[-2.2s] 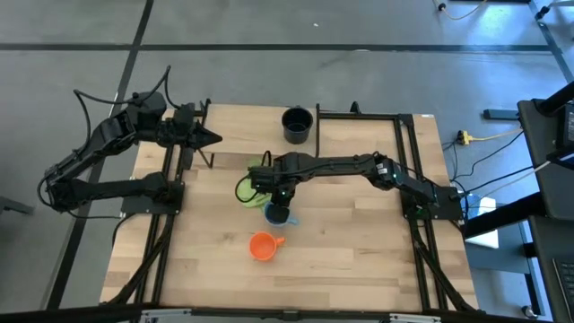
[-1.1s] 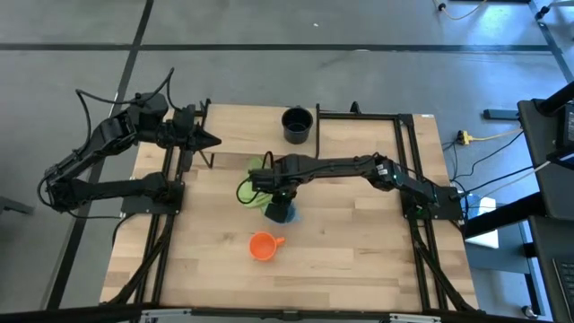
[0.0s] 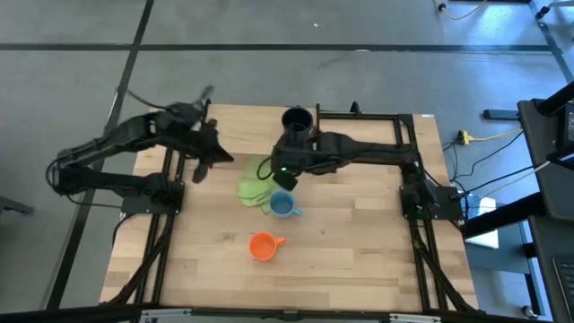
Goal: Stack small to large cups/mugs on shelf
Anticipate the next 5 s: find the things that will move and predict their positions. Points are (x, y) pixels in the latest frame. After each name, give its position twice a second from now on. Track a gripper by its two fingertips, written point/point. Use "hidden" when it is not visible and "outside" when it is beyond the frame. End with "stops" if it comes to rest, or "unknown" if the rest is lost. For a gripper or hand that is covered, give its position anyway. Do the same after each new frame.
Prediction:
robot's left gripper: (234, 162)/(234, 162) (261, 178)/(261, 179) (270, 188)/(270, 190) (271, 190)/(271, 192) (258, 195)/(257, 197) (251, 197)/(251, 199) (246, 198)/(246, 200) stops
robot's right gripper: (288, 157)/(292, 150) (313, 140)/(320, 134) (313, 144)/(319, 138) (318, 178)/(323, 175) (311, 199)/(311, 199) (299, 200)/(299, 200) (301, 198)/(301, 198) (295, 199)/(295, 199) (293, 200)/(293, 200) (288, 201)/(288, 201) (286, 200)/(286, 200)

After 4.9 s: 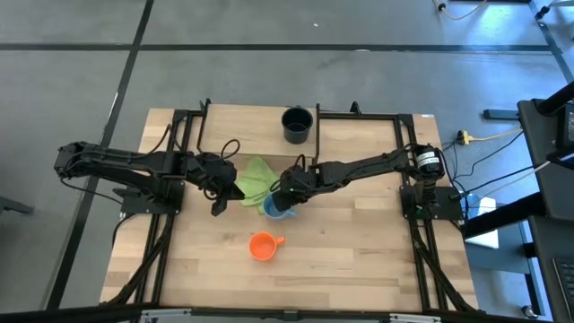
blue cup: (276, 205) (272, 206) (276, 204) (276, 204) (274, 204) (270, 205) (266, 206) (265, 207) (258, 207) stops
robot's right gripper: (288, 200)/(288, 200) (282, 199)/(283, 198) (290, 196)/(290, 196) (297, 199)/(297, 199) (289, 203)/(289, 203) (282, 204)/(282, 203) (282, 203)/(282, 203) (283, 205)/(283, 205) (273, 205)/(273, 205) (281, 196)/(281, 196) (280, 184)/(284, 181)

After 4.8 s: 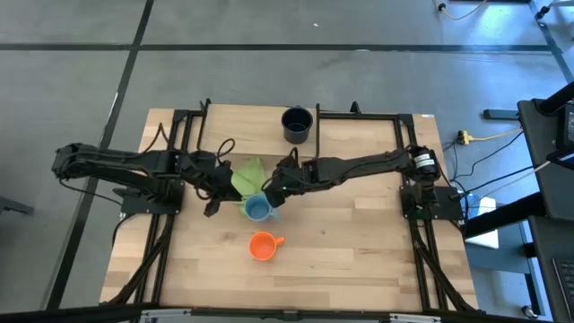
robot's right gripper: (280, 186)/(283, 185) (282, 187)/(288, 184) (277, 196)/(282, 193) (279, 204)/(284, 200) (271, 205)/(276, 201) (267, 207)/(272, 204) (265, 210)/(270, 207) (268, 206)/(273, 204) (271, 205)/(272, 204) (269, 203)/(270, 203) (262, 195)/(263, 194)

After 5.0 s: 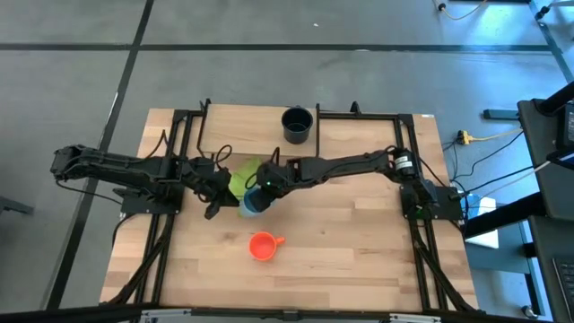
blue cup: (256, 200) (258, 196) (257, 193) (252, 172) (255, 151) (255, 138) (255, 130) (256, 144) (261, 166) (268, 185) (276, 202)
robot's left gripper: (239, 204)/(239, 206) (240, 202)/(240, 204) (240, 201)/(240, 203) (242, 198)/(242, 200) (248, 190)/(248, 192) (250, 184)/(250, 185) (245, 177)/(246, 179) (243, 171)/(243, 172) (233, 168)/(234, 170) (230, 169)/(230, 171) (228, 170)/(228, 172)
robot's right gripper: (262, 195)/(263, 194) (263, 190)/(263, 190) (265, 192)/(266, 191) (259, 171)/(260, 170) (266, 137)/(267, 136) (260, 127)/(261, 126) (263, 118)/(264, 116) (266, 132)/(267, 131) (259, 161)/(260, 159) (277, 180)/(278, 178) (282, 195)/(283, 194)

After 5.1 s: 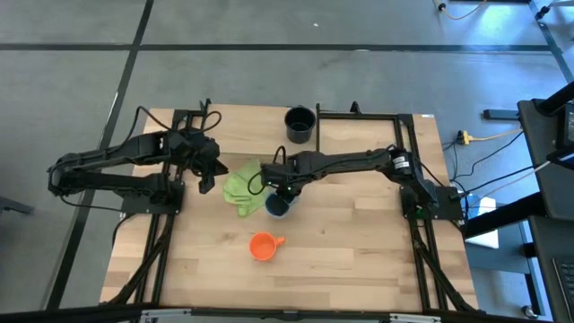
blue cup: (278, 204) (277, 203) (276, 202) (277, 203) (277, 205) (277, 205) (277, 205) (277, 205) (273, 205) (263, 203) (248, 201)
robot's left gripper: (228, 170)/(228, 172) (229, 174)/(230, 176) (233, 178)/(233, 180) (237, 179)/(237, 181) (243, 195)/(243, 198) (259, 199)/(257, 201) (268, 203)/(265, 207) (267, 211)/(264, 215) (265, 211)/(262, 215) (256, 207)/(256, 208) (239, 207)/(238, 207)
robot's right gripper: (284, 197)/(285, 196) (282, 194)/(284, 192) (281, 196)/(283, 194) (278, 193)/(281, 190) (279, 176)/(282, 172) (294, 163)/(300, 157) (310, 155)/(323, 144) (313, 152)/(326, 142) stops

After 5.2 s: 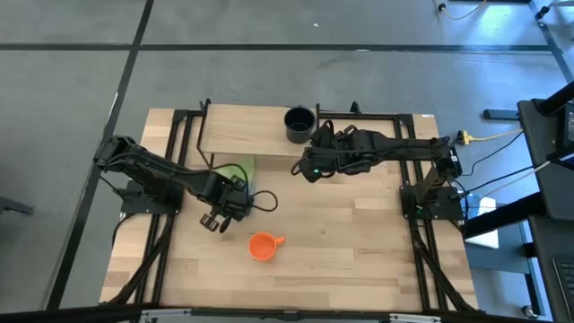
robot's left gripper: (231, 207)/(230, 208) (225, 220)/(224, 220) (220, 220)/(220, 221) (215, 218)/(215, 219) (217, 223)/(216, 224) (216, 227)/(215, 230) (219, 230)/(217, 234) (218, 229)/(216, 233) (221, 230)/(219, 234) (220, 229)/(218, 233) (225, 228)/(223, 232)
robot's right gripper: (314, 152)/(328, 142) (315, 152)/(328, 142) (307, 156)/(321, 147) (287, 165)/(299, 156) (285, 166)/(298, 158) (285, 167)/(298, 159) (284, 161)/(296, 152) (284, 160)/(296, 151) (286, 161)/(298, 152) (291, 186)/(302, 175) (309, 169)/(319, 158)

